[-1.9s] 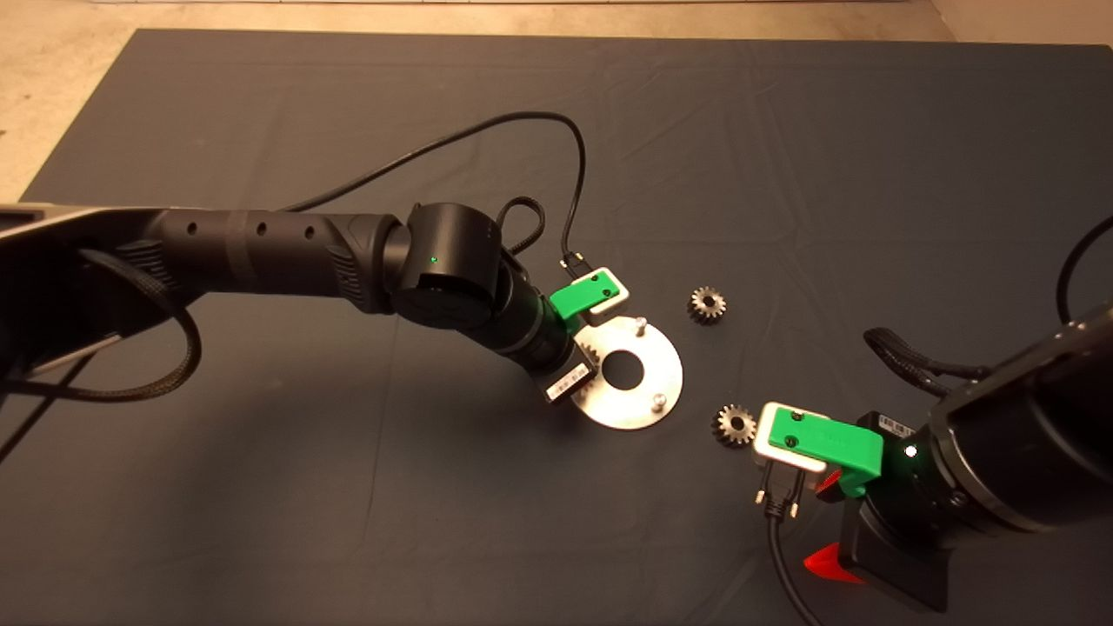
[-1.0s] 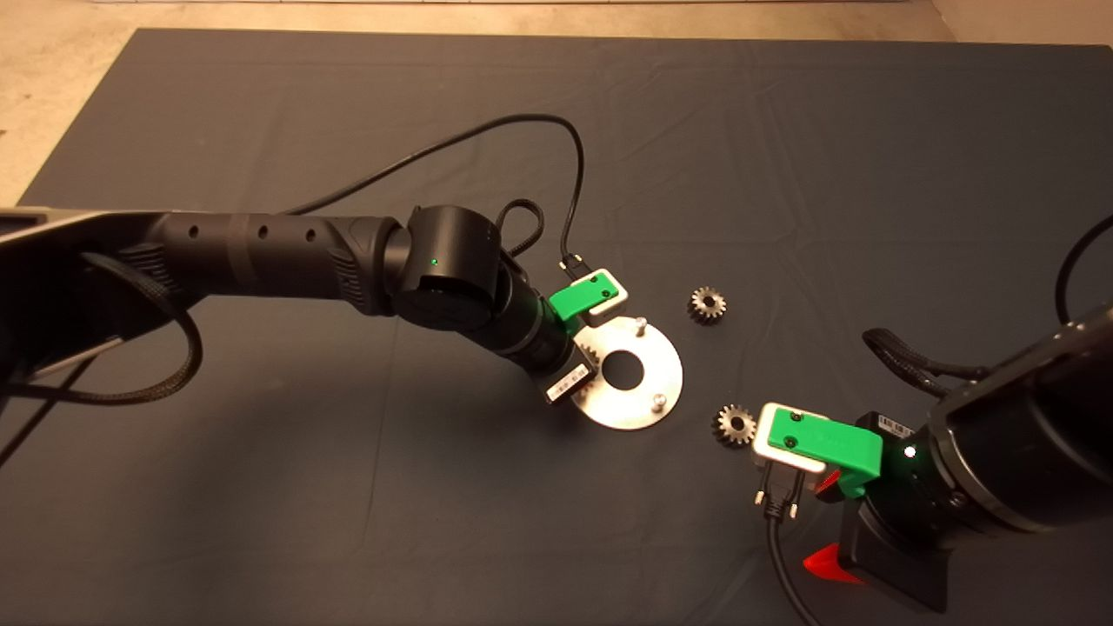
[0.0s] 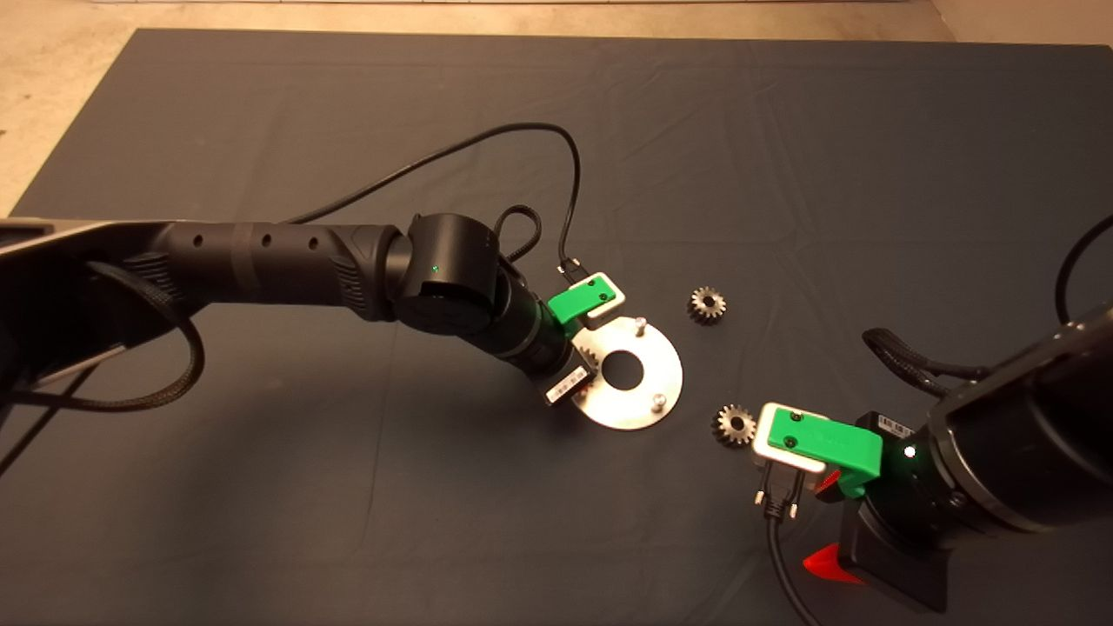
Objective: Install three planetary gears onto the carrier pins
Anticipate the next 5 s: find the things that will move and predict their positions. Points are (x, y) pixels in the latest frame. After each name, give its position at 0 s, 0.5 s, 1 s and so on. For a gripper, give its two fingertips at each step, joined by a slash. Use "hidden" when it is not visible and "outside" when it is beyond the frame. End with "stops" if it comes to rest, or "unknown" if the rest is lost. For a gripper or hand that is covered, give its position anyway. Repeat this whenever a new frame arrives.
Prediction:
robot's left gripper: (570, 365)/(579, 377) (568, 363)/(581, 380) (562, 361)/(579, 382) (528, 360)/(550, 387) (454, 324)/(482, 353) (401, 349)/(431, 381) (371, 368)/(404, 401) (372, 362)/(404, 395) stops
robot's right gripper: (817, 566)/(827, 508) (817, 566)/(827, 508) (817, 566)/(827, 508) (816, 566)/(826, 508) (813, 555)/(822, 499) (773, 411)/(791, 376) (791, 406)/(810, 371) (817, 429)/(835, 388) (821, 498)/(841, 442) (799, 521)/(823, 451) (762, 492)/(788, 423)

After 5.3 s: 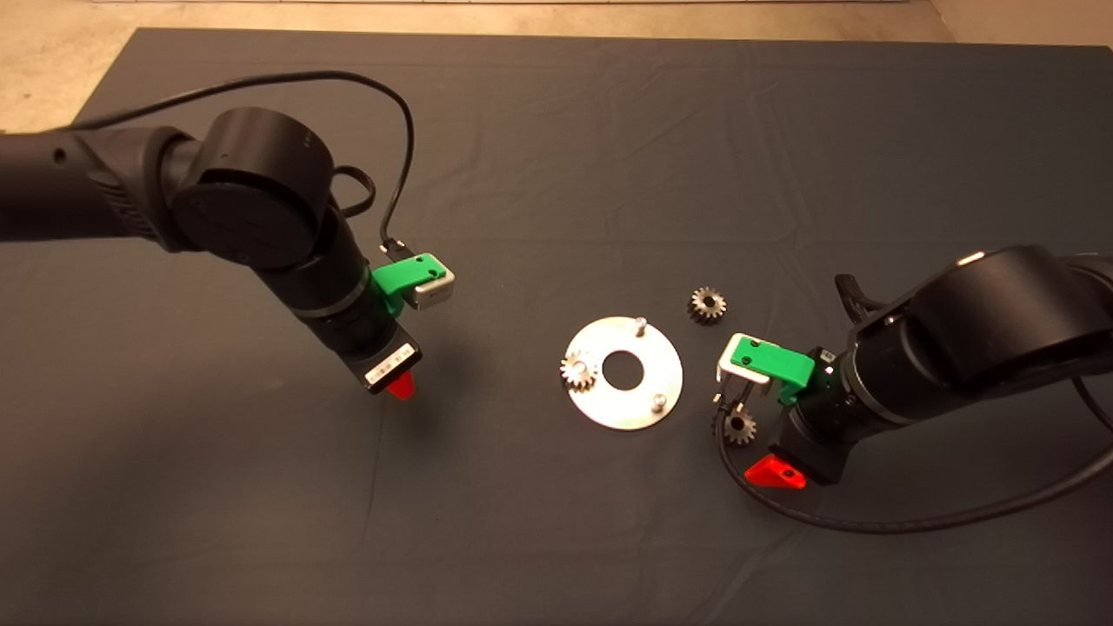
small steel gear: (736, 424) (736, 424) (736, 424) (736, 424) (734, 424) (734, 424) (734, 424) (734, 423) (733, 423) (731, 423) (713, 397)
robot's right gripper: (755, 474)/(783, 409) (747, 470)/(776, 407) (742, 468)/(771, 406) (739, 464)/(768, 405) (737, 455)/(762, 406) (738, 453)/(757, 415) (738, 451)/(754, 418) (732, 443)/(748, 412) (730, 442)/(744, 415) (730, 443)/(743, 417) (711, 441)/(723, 416)

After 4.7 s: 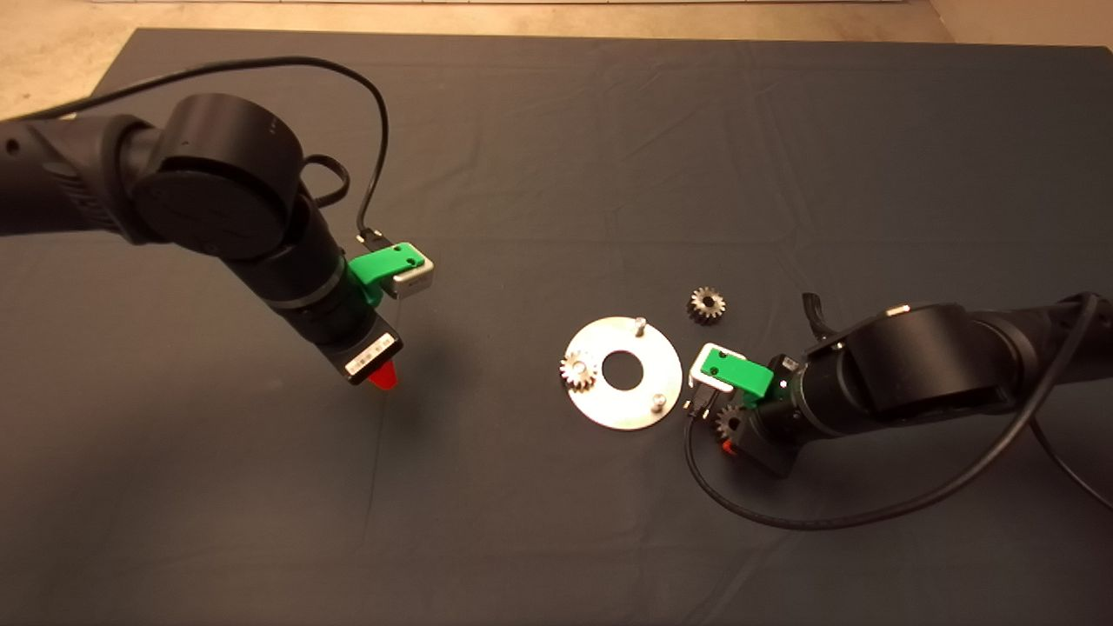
small steel gear: (730, 423) (704, 384) (678, 346) (665, 358) (671, 374) (671, 393) (671, 414) (666, 413) (662, 407) (658, 401) (657, 396)
robot's left gripper: (354, 348)/(388, 380) (357, 348)/(391, 380) (357, 348)/(391, 380) (352, 342)/(386, 374) (351, 342)/(386, 374) (346, 338)/(381, 369) (343, 332)/(379, 363) (344, 328)/(380, 359) (337, 328)/(373, 359) stops
robot's right gripper: (729, 443)/(742, 418) (700, 414)/(712, 389) (678, 365)/(691, 340) (667, 374)/(679, 348) (673, 393)/(683, 368) (674, 415)/(683, 387) (673, 438)/(681, 409) (667, 432)/(676, 403) (658, 410)/(669, 382) stops

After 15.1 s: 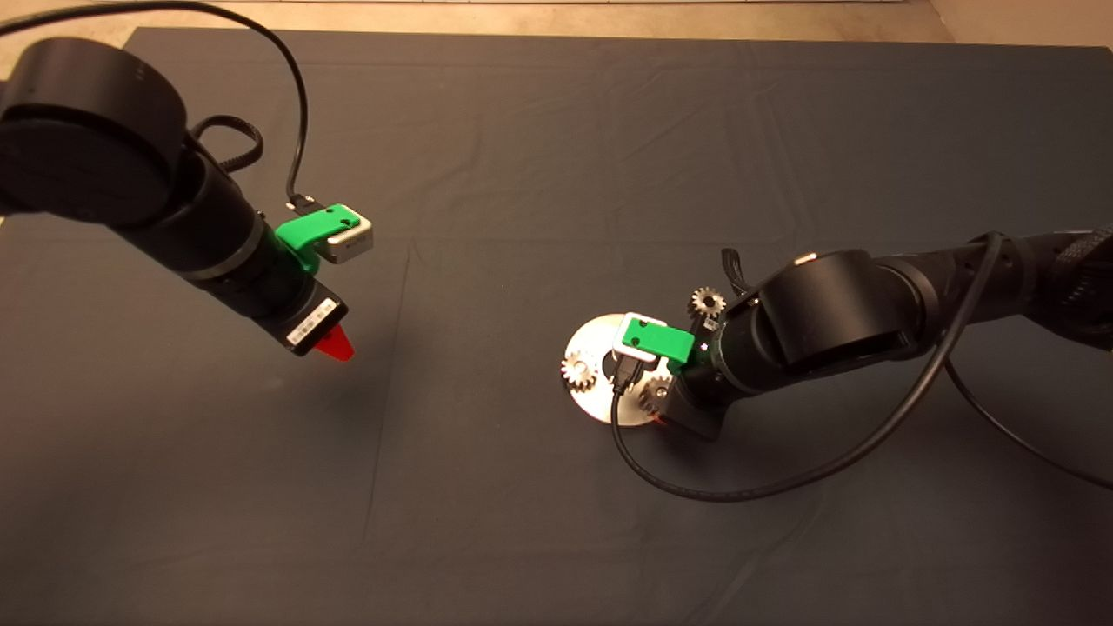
robot's right gripper: (658, 413)/(672, 377) (675, 380)/(690, 344) (719, 318)/(736, 286) (737, 305)/(758, 272) (732, 307)/(752, 275) (728, 323)/(748, 291) (728, 326)/(748, 294) (708, 324)/(729, 294) (700, 325)/(721, 295) (703, 328)/(723, 299) (707, 327)/(723, 304)

